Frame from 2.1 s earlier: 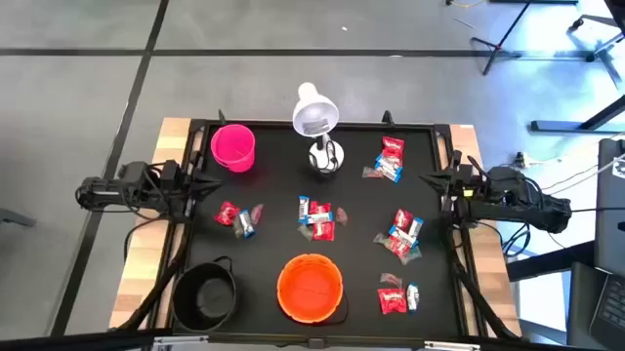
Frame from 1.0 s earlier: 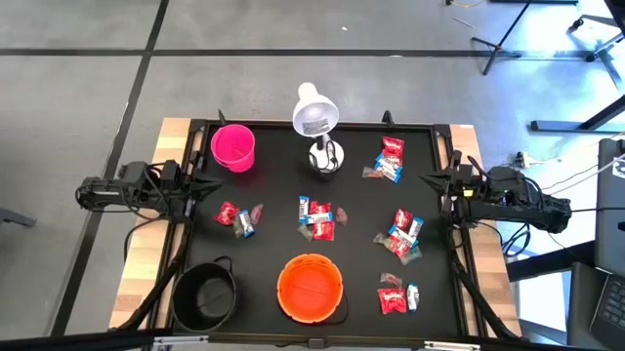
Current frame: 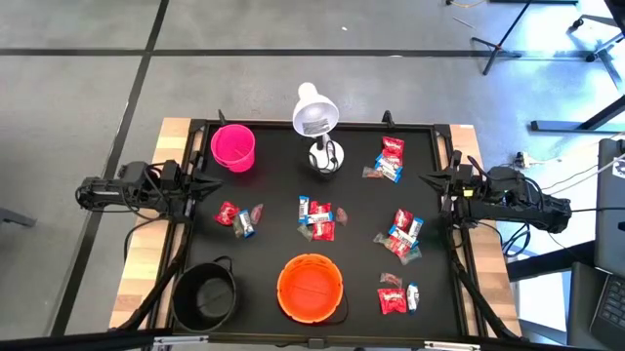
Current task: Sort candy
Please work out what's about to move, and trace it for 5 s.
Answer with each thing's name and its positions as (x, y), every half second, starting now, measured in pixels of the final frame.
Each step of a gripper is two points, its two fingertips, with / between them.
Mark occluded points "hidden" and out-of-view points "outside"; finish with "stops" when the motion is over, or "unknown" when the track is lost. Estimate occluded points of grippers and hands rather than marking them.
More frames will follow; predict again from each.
right gripper: (419, 177)/(419, 175) (419, 177)/(419, 175) (419, 177)/(419, 175) (419, 176)/(419, 174) (420, 174)/(420, 172) (420, 172)/(421, 170) (419, 165)/(420, 163) (418, 159)/(419, 157) (409, 154)/(410, 152) stops

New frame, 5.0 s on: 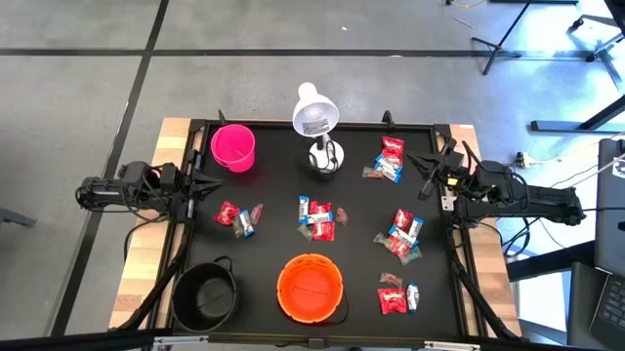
right gripper: (405, 155)/(406, 153) (405, 157)/(406, 155) (403, 160)/(405, 156) (397, 158)/(402, 152) (390, 160)/(397, 150) (382, 168)/(388, 156) (375, 175)/(380, 162) (373, 180)/(377, 166) (371, 181)/(376, 167) stops

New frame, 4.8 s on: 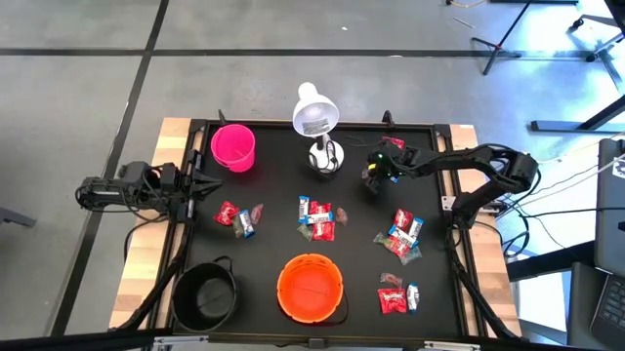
clear-wrapped reddish candy: (372, 173) (372, 173) (369, 173) (365, 170) (362, 165) (357, 169) (356, 172) (354, 172) (350, 170) (344, 171) (336, 173)
left gripper: (224, 180)/(224, 183) (224, 180)/(224, 183) (224, 180)/(224, 183) (224, 180)/(224, 183) (224, 180)/(224, 183) (224, 180)/(224, 183) (214, 175)/(214, 178) (218, 169)/(218, 172) (244, 166)/(244, 170) (278, 163)/(282, 175) (312, 160)/(316, 177)
right gripper: (370, 180)/(374, 169) (371, 177)/(373, 171) (369, 176)/(371, 171) (365, 171)/(367, 167) (361, 164)/(362, 161) (355, 166)/(356, 164) (353, 169)/(355, 166) (352, 169)/(353, 166) (348, 167)/(348, 164) (341, 168)/(341, 165) (335, 169)/(336, 166)

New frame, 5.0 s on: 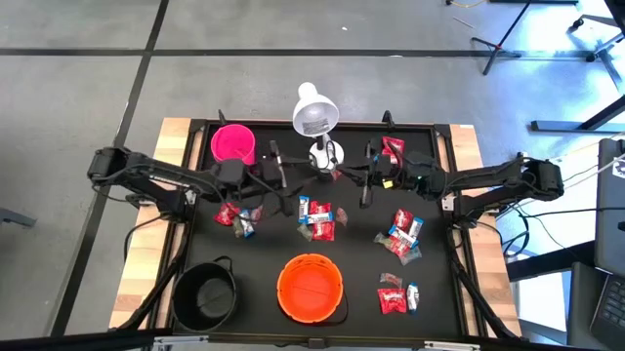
clear-wrapped reddish candy: (336, 173) (329, 171) (323, 169) (321, 168) (311, 163) (261, 138) (228, 125) hidden hidden hidden hidden
left gripper: (312, 160)/(316, 177) (312, 160)/(316, 176) (312, 159)/(316, 175) (315, 162)/(317, 172) (308, 162)/(309, 165) (259, 139)/(260, 142) (227, 129)/(229, 131) (233, 136)/(237, 139) (246, 127)/(254, 133) (260, 133)/(266, 143) (269, 142)/(272, 153)
right gripper: (335, 169)/(336, 166) (328, 167)/(329, 164) (322, 165)/(323, 162) (320, 166)/(322, 161) (327, 165)/(330, 157) (354, 156)/(358, 145) (371, 150)/(376, 138) (372, 152)/(377, 139) (375, 153)/(380, 141) (377, 159)/(383, 148) (380, 166)/(385, 154)

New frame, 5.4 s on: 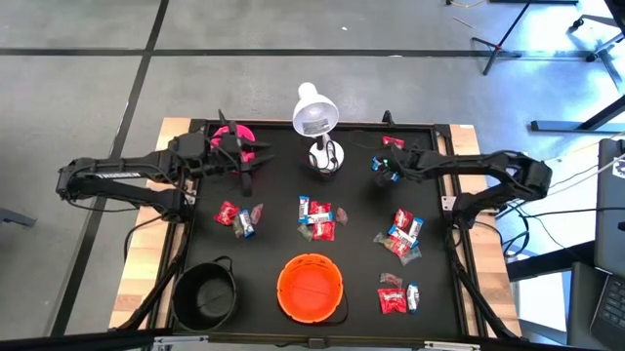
blue and white candy bar: (385, 173) (385, 173) (385, 173) (385, 173) (385, 173) (385, 173) (385, 173) (383, 175) (373, 182) (365, 198) (362, 206)
left gripper: (272, 144)/(274, 156) (272, 144)/(275, 155) (273, 144)/(275, 155) (273, 144)/(275, 155) (274, 144)/(276, 155) (278, 145)/(280, 156) (280, 145)/(283, 156) (280, 148)/(283, 159) (285, 161)/(285, 172) (290, 171)/(289, 183) (294, 174)/(293, 186)
right gripper: (382, 170)/(388, 158) (384, 168)/(390, 156) (385, 166)/(391, 156) (387, 164)/(391, 156) (389, 165)/(394, 153) (386, 172)/(393, 160) (384, 176)/(390, 166) (382, 179)/(386, 172) (373, 185)/(378, 180) (369, 193)/(375, 187) (371, 203)/(377, 196)

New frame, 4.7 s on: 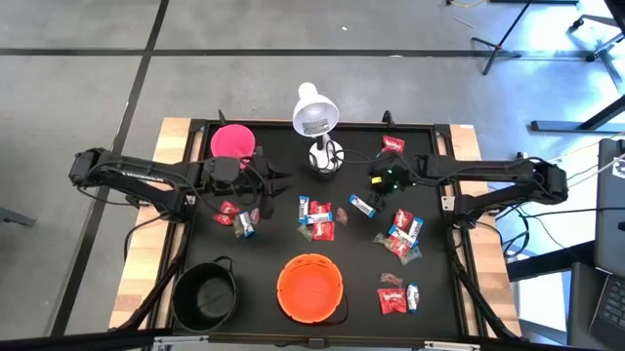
right gripper: (370, 197)/(376, 190) (371, 208)/(377, 200) (370, 209)/(375, 201) (371, 207)/(377, 200) (372, 203)/(378, 196) (367, 213)/(368, 200) (365, 216)/(361, 205) stops

